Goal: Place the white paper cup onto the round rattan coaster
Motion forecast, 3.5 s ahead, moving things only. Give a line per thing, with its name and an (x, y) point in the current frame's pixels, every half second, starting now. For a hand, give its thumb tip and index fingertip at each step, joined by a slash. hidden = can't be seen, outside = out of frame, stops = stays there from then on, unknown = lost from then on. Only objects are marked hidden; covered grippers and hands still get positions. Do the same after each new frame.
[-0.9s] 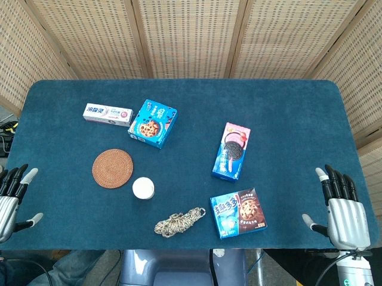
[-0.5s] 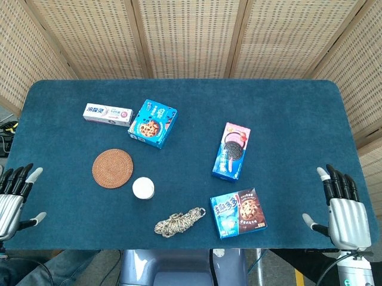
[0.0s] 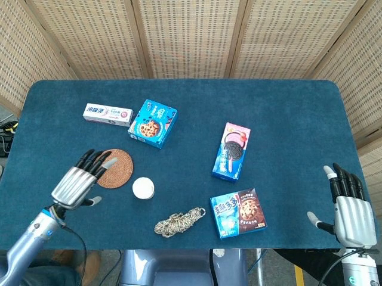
white paper cup: (143, 188) (143, 188) (143, 189) (138, 187) (116, 172) (105, 164) (108, 163) (108, 161)
left robot hand: (100, 198)/(116, 159) (135, 195)/(162, 167) (138, 198)/(164, 173) (135, 196)/(151, 178) (113, 182)/(125, 160) (102, 173)/(112, 148) (103, 172)/(116, 143) (101, 172)/(117, 136)

